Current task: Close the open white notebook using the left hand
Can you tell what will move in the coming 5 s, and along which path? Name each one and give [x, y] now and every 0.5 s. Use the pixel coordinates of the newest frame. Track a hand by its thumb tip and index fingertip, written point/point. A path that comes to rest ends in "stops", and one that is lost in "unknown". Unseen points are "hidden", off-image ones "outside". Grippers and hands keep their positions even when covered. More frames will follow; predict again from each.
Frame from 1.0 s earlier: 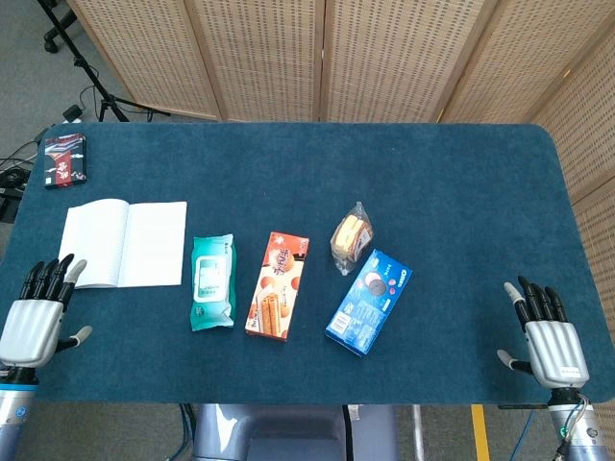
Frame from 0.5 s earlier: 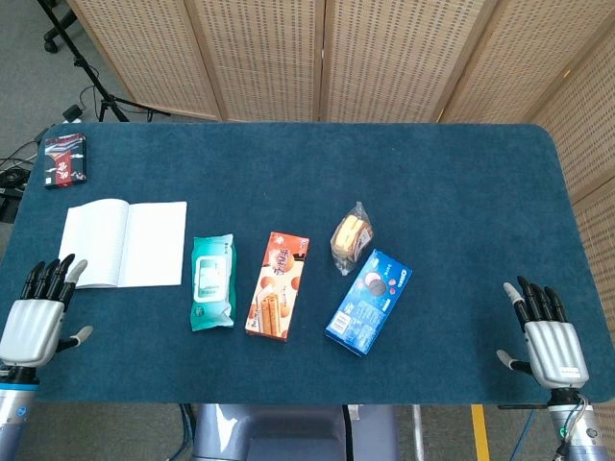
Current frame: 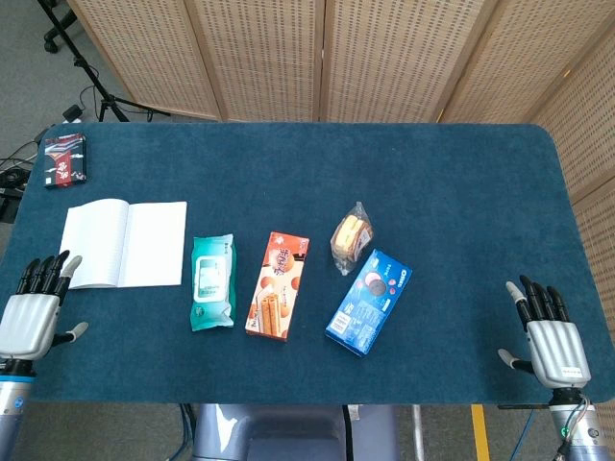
white notebook: [123, 244] [123, 244] [123, 244] [123, 244] [123, 244] [123, 244] [123, 244] [124, 242] [127, 232] [137, 225] [154, 227]
left robot hand: [86, 324]/[80, 256] [63, 311]/[61, 244] [62, 302]/[61, 238] [69, 296]/[70, 234] [72, 293]/[74, 231] [77, 291]/[80, 231] [77, 290]/[81, 231] [77, 285]/[84, 226] [81, 272]/[91, 220] [94, 263]/[105, 214] [113, 260]/[121, 210]

